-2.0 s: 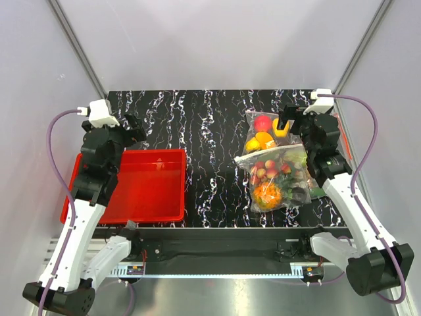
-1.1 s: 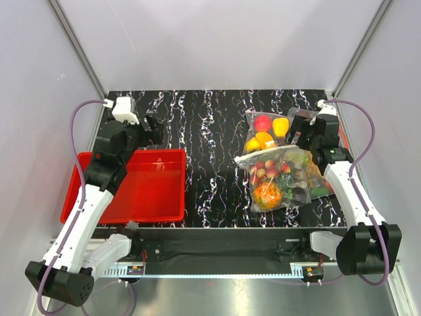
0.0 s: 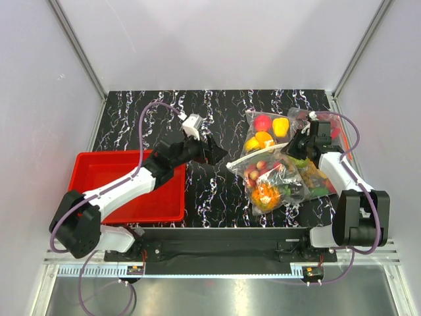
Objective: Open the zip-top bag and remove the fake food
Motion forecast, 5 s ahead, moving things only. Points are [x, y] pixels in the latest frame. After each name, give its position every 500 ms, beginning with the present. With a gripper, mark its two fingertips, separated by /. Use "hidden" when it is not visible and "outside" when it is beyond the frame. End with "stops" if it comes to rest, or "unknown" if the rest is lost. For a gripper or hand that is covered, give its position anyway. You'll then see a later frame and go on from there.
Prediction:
clear polka-dot zip-top bag: [270, 178] [273, 174] [273, 174] [273, 174] [270, 175] [259, 179] [250, 180] [243, 177] stops
fake red lychee bunch with leaves: [262, 172] [262, 169] [261, 171] [262, 171] [265, 173] [256, 178] [246, 178] [241, 174] stops
small orange fake pineapple: [270, 196] [272, 194] [272, 194] [272, 194] [270, 196] [256, 199] [243, 197] [232, 190] [229, 186] stops
robot's left gripper: [211, 146]/[227, 152] [220, 161]/[234, 165] [229, 163]/[241, 165] [239, 167]/[239, 167] [239, 161]/[239, 161] [232, 165]/[232, 165] [226, 160]/[226, 160] [223, 154]/[223, 154] [213, 146]/[220, 160] [216, 149]/[220, 158] [217, 151]/[220, 158]
robot's right gripper: [282, 151]/[282, 151] [280, 144]/[280, 144] [277, 143]/[277, 143] [277, 143]/[277, 143] [276, 125]/[290, 126] [249, 136]/[256, 125] [236, 154]/[240, 142] [232, 158]/[233, 153] [233, 157]/[233, 157] [232, 156]/[232, 156] [232, 154]/[232, 154]

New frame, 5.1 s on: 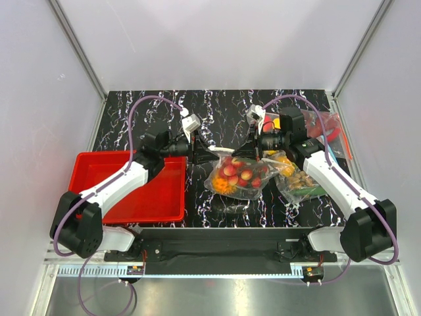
clear polka-dot zip-top bag: [241, 174] [241, 176] [240, 179] [241, 178] [241, 177] [235, 175] [228, 168] [222, 158] [221, 154] [222, 155] [226, 157]
fake red lychee bunch with leaves: [239, 172] [239, 174] [238, 176] [238, 176] [237, 175] [231, 173] [227, 168] [221, 158] [219, 154] [220, 154] [223, 155]
small orange fake pineapple: [227, 185] [227, 186] [228, 189] [228, 189] [228, 190] [221, 186] [212, 176] [209, 163] [209, 160] [208, 160] [209, 163]
robot's left gripper: [218, 153]/[220, 157] [220, 159]/[220, 159] [221, 162]/[221, 162] [222, 163]/[222, 163] [221, 161]/[221, 161] [213, 153]/[213, 153] [209, 141]/[209, 141] [208, 126]/[208, 126] [202, 122]/[202, 122] [209, 124]/[209, 124] [212, 128]/[212, 128]
robot's right gripper: [232, 154]/[232, 154] [229, 152]/[231, 146] [217, 157]/[218, 149] [214, 155]/[214, 154] [214, 154]/[215, 153] [217, 153]/[217, 152] [224, 150]/[225, 149] [235, 149]/[236, 148] [244, 153]/[245, 152] [242, 153]/[250, 147] [236, 143]/[245, 137]

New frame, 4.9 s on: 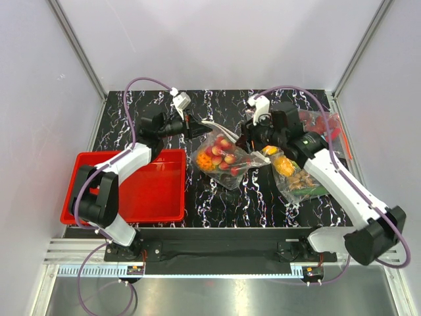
clear polka-dot zip-top bag: [226, 157] [226, 157] [226, 157] [226, 157] [240, 154] [242, 155] [242, 156] [245, 161] [237, 165] stops
fake red lychee bunch with leaves: [223, 155] [224, 155] [224, 155] [224, 156] [236, 155] [237, 157] [237, 159] [241, 161] [233, 162] stops
small orange fake pineapple: [209, 163] [209, 164] [209, 165] [209, 165] [232, 156] [235, 156] [238, 154] [245, 152] [236, 157] stops
robot's left gripper: [212, 128]/[212, 128] [212, 130]/[212, 130] [212, 131]/[212, 131] [213, 130]/[213, 132] [211, 119]/[219, 126] [215, 141]/[226, 144] [222, 151]/[226, 152] [237, 147]/[237, 147] [203, 145]/[212, 147] [214, 157]/[224, 160] [218, 168]/[232, 172]
robot's right gripper: [236, 143]/[245, 137] [236, 135]/[245, 129] [236, 136]/[244, 131] [235, 141]/[235, 141] [243, 133]/[243, 133] [249, 132]/[249, 132] [245, 134]/[245, 134] [261, 140]/[261, 140] [234, 151]/[234, 151] stops

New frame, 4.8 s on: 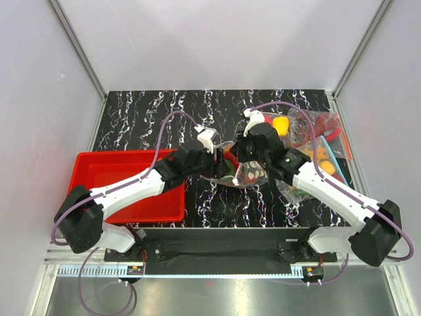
clear polka-dot zip-top bag: [237, 167] [238, 167] [239, 167] [239, 166] [232, 165] [225, 163] [221, 163] [218, 162] [211, 156] [206, 152] [206, 154]
fake red lychee bunch with leaves: [232, 164] [233, 164] [234, 164] [233, 162] [225, 157] [221, 152] [220, 150] [218, 147] [211, 143] [205, 142] [204, 143]
small orange fake pineapple: [233, 157] [233, 157] [234, 157] [233, 157] [231, 155] [229, 153] [226, 151] [224, 150] [221, 150] [220, 150] [217, 150]
robot's left gripper: [218, 165]/[229, 169] [221, 170]/[235, 175] [225, 174]/[231, 176] [221, 165]/[227, 167] [207, 152]/[213, 154] [201, 139]/[208, 141] [208, 133]/[214, 134] [213, 132]/[219, 133] [200, 127]/[206, 127] [195, 129]/[201, 129] [197, 130]/[202, 130]
robot's right gripper: [231, 150]/[231, 150] [231, 151]/[231, 151] [231, 151]/[231, 151] [233, 151]/[233, 151] [234, 153]/[234, 153] [233, 157]/[233, 157] [229, 162]/[229, 162] [222, 163]/[222, 163] [218, 161]/[229, 156] [211, 168]/[226, 160] [211, 173]/[219, 169]

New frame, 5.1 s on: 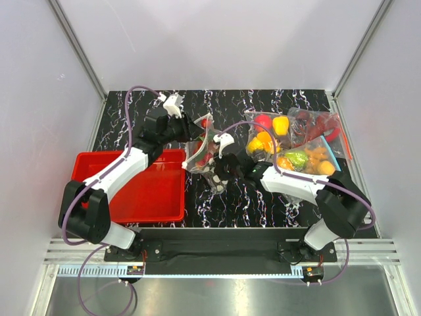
clear polka-dot zip-top bag: [206, 155] [210, 153] [214, 153] [222, 150] [221, 149] [221, 149] [221, 149] [221, 149] [222, 149] [224, 151] [227, 154]
fake red lychee bunch with leaves: [204, 144] [203, 142] [198, 135] [189, 131] [164, 146] [159, 160] [162, 169] stops
small orange fake pineapple: [216, 150] [219, 149] [221, 148] [227, 146] [229, 147] [229, 147] [229, 147] [229, 147] [229, 147] stops
robot's left gripper: [197, 130]/[202, 130] [189, 127]/[195, 127] [184, 123]/[190, 123] [172, 116]/[179, 117] [147, 134]/[154, 134] [144, 154]/[151, 153] [141, 158]/[152, 155] [141, 156]/[158, 152] [181, 134]/[196, 136] [207, 132]/[215, 134] [218, 148]/[225, 151]
robot's right gripper: [216, 171]/[217, 170] [225, 169]/[225, 169] [230, 168]/[230, 168] [235, 166]/[235, 166] [236, 166]/[236, 166] [236, 166]/[236, 166] [235, 166]/[235, 166] [235, 167]/[235, 167] [235, 166]/[235, 166] [236, 167]/[236, 167] [235, 167]/[241, 166]

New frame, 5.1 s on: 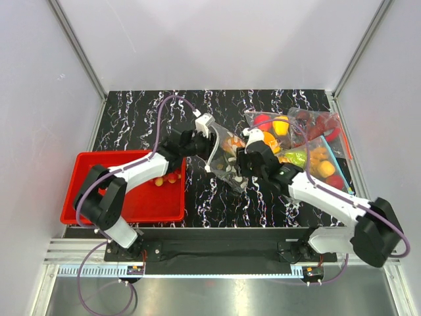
clear polka-dot zip-top bag: [227, 155] [228, 157] [228, 161] [228, 164] [228, 166] [227, 168] [226, 170] [225, 172] [224, 170] stops
small orange fake pineapple: [231, 150] [233, 152] [235, 154] [235, 156] [234, 157] [228, 158] [221, 160] [216, 161] [216, 161] [221, 160] [227, 159]
robot's left gripper: [219, 149]/[226, 152] [224, 153]/[233, 159] [230, 162]/[237, 168] [233, 171]/[233, 171] [224, 163]/[224, 163] [214, 157]/[214, 157] [207, 147]/[207, 147] [206, 151]/[206, 151] [206, 150]/[206, 150] [221, 150]/[221, 150] [220, 148]/[220, 148]
robot's right gripper: [235, 166]/[243, 164] [240, 162]/[254, 160] [238, 172]/[249, 172] [240, 175]/[241, 175] [247, 175]/[247, 175] [248, 175]/[248, 175] [249, 176]/[249, 176] [248, 177]/[248, 177] [245, 175]/[245, 175] [240, 170]/[240, 170] [238, 171]/[238, 171]

